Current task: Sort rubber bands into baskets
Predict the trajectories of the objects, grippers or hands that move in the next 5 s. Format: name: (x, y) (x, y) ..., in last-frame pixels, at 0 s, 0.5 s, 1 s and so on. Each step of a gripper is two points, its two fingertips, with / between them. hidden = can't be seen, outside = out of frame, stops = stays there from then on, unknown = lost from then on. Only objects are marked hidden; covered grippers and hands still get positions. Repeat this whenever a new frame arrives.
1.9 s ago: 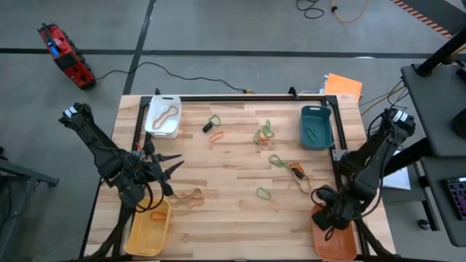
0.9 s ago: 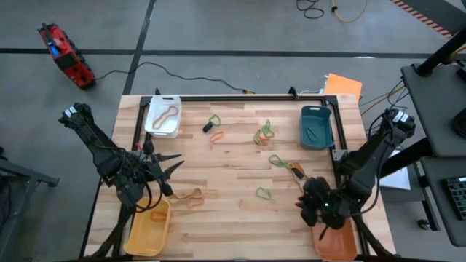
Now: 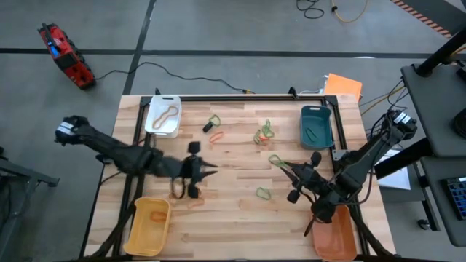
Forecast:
robot's left gripper: (218, 167)/(218, 170) (237, 142)/(237, 144) (251, 138)/(251, 140) (255, 137)/(256, 139) (258, 139)/(258, 140) (259, 139)/(259, 141) (256, 134)/(256, 142) (256, 136)/(257, 144) (256, 139)/(256, 143) stops
robot's right gripper: (281, 167)/(284, 163) (281, 167)/(284, 163) (282, 159)/(284, 155) (278, 142)/(279, 140) (275, 135)/(276, 133) (277, 137)/(278, 135) stops

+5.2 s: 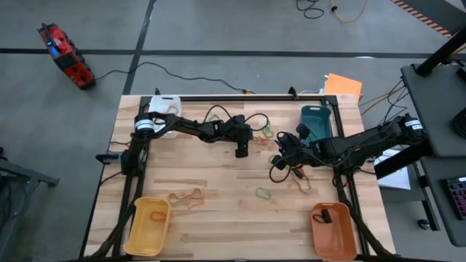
robot's left gripper: (253, 137)/(253, 138) (252, 135)/(253, 140) (253, 135)/(254, 139) (253, 137)/(255, 140) (251, 141)/(251, 141) (250, 150)/(250, 150) (252, 156)/(252, 156) (253, 140)/(254, 144) (254, 144)/(254, 150) (252, 147)/(252, 147) (256, 146)/(256, 146)

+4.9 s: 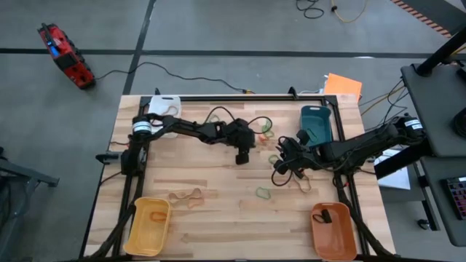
green rubber band: (253, 144) (253, 145) (257, 143) (258, 144) (260, 146) (263, 143) (272, 124) hidden hidden (311, 133) (311, 133)
robot's left gripper: (255, 147)/(255, 147) (256, 146)/(256, 146) (258, 142)/(258, 142) (261, 147)/(261, 147) (262, 149)/(262, 149) (261, 145)/(260, 149) (257, 141)/(257, 150) (257, 141)/(257, 150) (257, 141)/(257, 150) (257, 143)/(257, 152) (249, 150)/(249, 158)
robot's right gripper: (276, 146)/(277, 145) (270, 150)/(271, 148) (260, 152)/(263, 145) (258, 152)/(263, 141) (259, 148)/(261, 144) (260, 147)/(260, 146) (271, 126)/(272, 125) (306, 113)/(306, 113) (311, 118)/(311, 118) (308, 121)/(314, 118) (290, 121)/(298, 116)

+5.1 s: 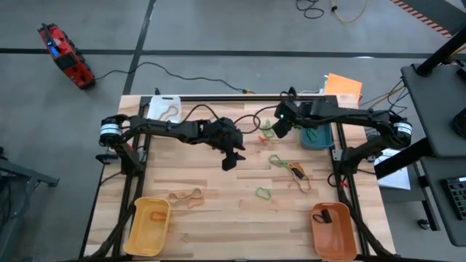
robot's left gripper: (244, 150)/(245, 158) (221, 142)/(222, 151) (216, 135)/(217, 143) (213, 129)/(214, 137) (215, 134)/(217, 141) (216, 138)/(217, 138) (219, 137)/(219, 137) (220, 137)/(220, 138) (216, 130)/(218, 134) (216, 131)/(219, 136) (216, 134)/(218, 138)
robot's right gripper: (284, 122)/(291, 117) (273, 134)/(279, 127) (277, 154)/(280, 146) (277, 157)/(280, 148) (276, 157)/(280, 148) (276, 157)/(280, 148) (276, 157)/(280, 148) (275, 158)/(278, 149) stops

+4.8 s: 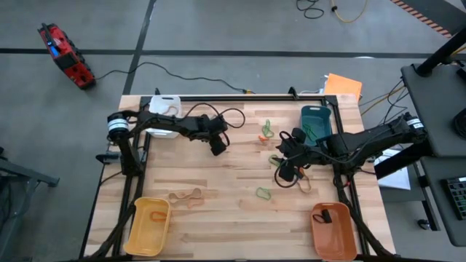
robot's left gripper: (216, 134)/(218, 138) (217, 134)/(219, 139) (218, 137)/(218, 137) (217, 136)/(217, 136) (218, 134)/(218, 134) (220, 128)/(223, 133) (220, 129)/(224, 136) (217, 133)/(220, 139) (217, 136)/(219, 140) (218, 139)/(218, 139) (215, 143)/(215, 143)

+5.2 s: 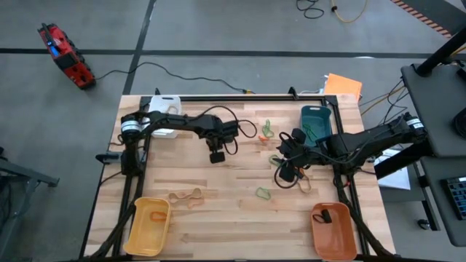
robot's left gripper: (216, 146)/(216, 146) (217, 147)/(217, 147) (196, 173)/(196, 173) (161, 206)/(161, 206) (146, 222)/(146, 222) (143, 219)/(143, 219) (180, 192)/(180, 192) (181, 176)/(181, 176) (175, 164)/(175, 164) (172, 160)/(172, 160) (172, 157)/(172, 157)
robot's right gripper: (273, 158)/(276, 149) (275, 159)/(278, 150) (275, 159)/(277, 150) (273, 159)/(276, 150) (271, 159)/(274, 150) (270, 159)/(273, 150) (248, 166)/(250, 156) (225, 173)/(227, 163) (205, 185)/(206, 175) (193, 188)/(194, 176) (187, 198)/(187, 184)

